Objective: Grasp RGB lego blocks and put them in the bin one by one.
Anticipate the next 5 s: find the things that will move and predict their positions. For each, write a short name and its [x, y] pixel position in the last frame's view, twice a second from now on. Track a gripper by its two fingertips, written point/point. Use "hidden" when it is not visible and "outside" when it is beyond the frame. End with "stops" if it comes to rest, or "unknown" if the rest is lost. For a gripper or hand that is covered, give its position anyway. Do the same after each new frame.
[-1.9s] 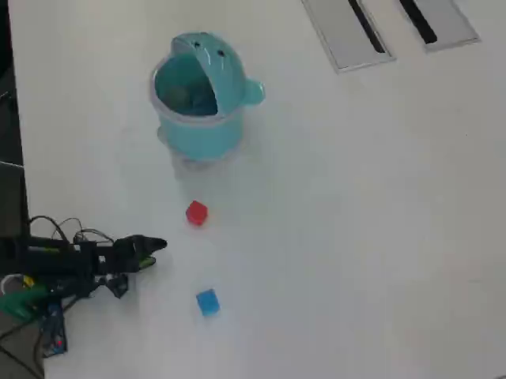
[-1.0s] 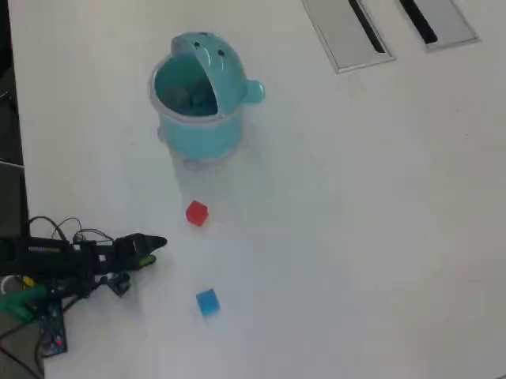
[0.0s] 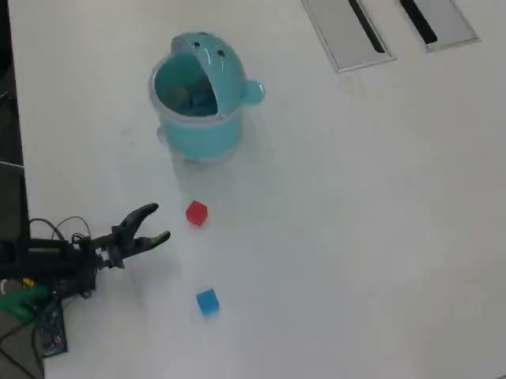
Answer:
red block: [197, 213] [197, 213] [197, 213] [197, 213] [197, 213] [197, 213] [197, 209] [194, 197] [190, 182] [154, 136] [144, 103]
gripper: [160, 207]/[166, 227] [154, 195]/[163, 213] [155, 182]/[165, 198] [163, 186]/[174, 199] [176, 190]/[187, 201] [191, 199]/[201, 210] [196, 208]/[206, 220] [204, 205]/[209, 213] [190, 171]/[196, 182] [147, 121]/[158, 130] [141, 93]/[153, 99]

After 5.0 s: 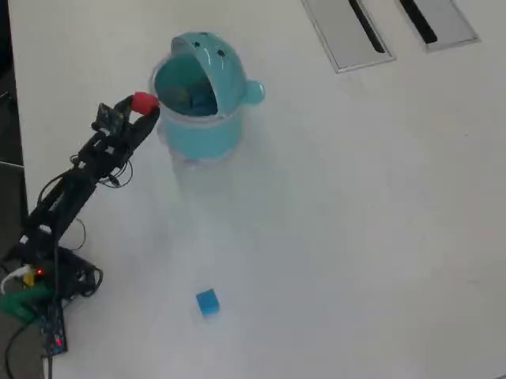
red block: [144, 103] [168, 86] hidden hidden hidden hidden hidden hidden hidden hidden hidden
gripper: [141, 93]/[153, 99] [165, 71]/[176, 76] [173, 75]/[186, 80] [170, 85]/[183, 90] [160, 107]/[171, 111] [175, 143]/[184, 152] [178, 184]/[184, 205] [180, 221]/[180, 244] [179, 256]/[173, 279] [172, 284]/[160, 305] [161, 318]/[143, 336]

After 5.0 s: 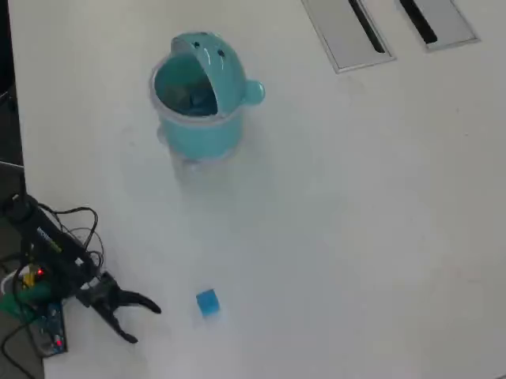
gripper: [161, 318]/[143, 336] [154, 360]/[132, 377] [148, 377]/outside outside outside outside outside outside outside outside [203, 318]/[195, 331]

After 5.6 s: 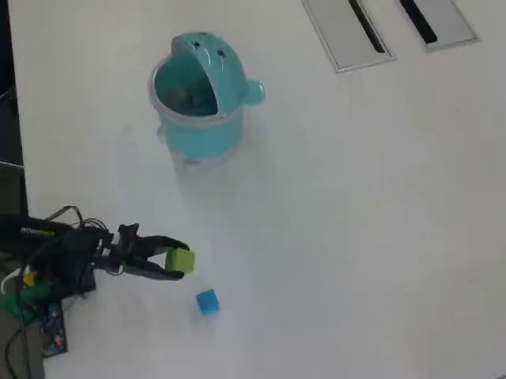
green block: [181, 261] [179, 214] [168, 166] [159, 113] [157, 83] [169, 85] [178, 101] hidden hidden hidden hidden
gripper: [192, 250]/[189, 264] [186, 196]/[189, 209] [170, 156]/[177, 164] [155, 100]/[165, 104] [153, 72]/[164, 75] [160, 54]/[171, 57] [158, 60]/[175, 66] [154, 80]/[172, 89] [145, 99]/[163, 107] [154, 132]/[170, 141] [163, 156]/[177, 166]

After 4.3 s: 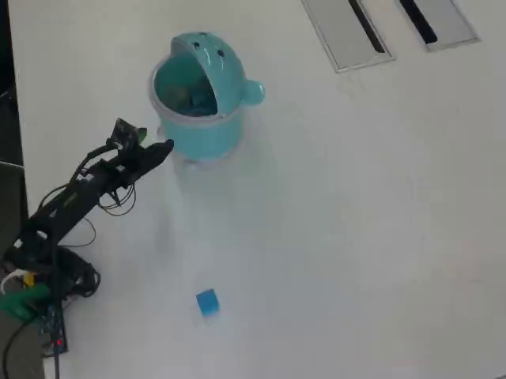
blue block: [208, 302] [208, 302] [208, 302] [208, 302] [208, 302] [208, 302] [208, 302] [208, 302] [208, 302] [210, 294] [205, 253]
gripper: [150, 127]/[167, 135] [159, 150]/[173, 159] [180, 172]/[191, 183] [195, 209]/[203, 223] [197, 239]/[203, 253] [198, 262]/[203, 277] [202, 277]/[206, 293] [205, 286]/[208, 301] [210, 291]/[214, 306] [211, 295]/[214, 306] [218, 246]/[221, 257]

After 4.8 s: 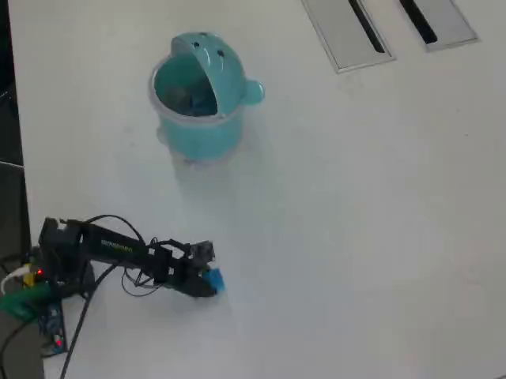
blue block: [213, 281] [194, 212] [175, 142] [157, 73] hidden hidden hidden hidden hidden hidden hidden
gripper: [217, 272]/[219, 283] [200, 188]/[206, 198] [158, 106]/[170, 114] [153, 66]/[165, 70] [174, 72]/[186, 76] [171, 63]/[185, 69] [174, 88]/[188, 99] [180, 124]/[192, 141] [177, 148]/[188, 168] [178, 168]/[187, 189] [176, 190]/[183, 210]

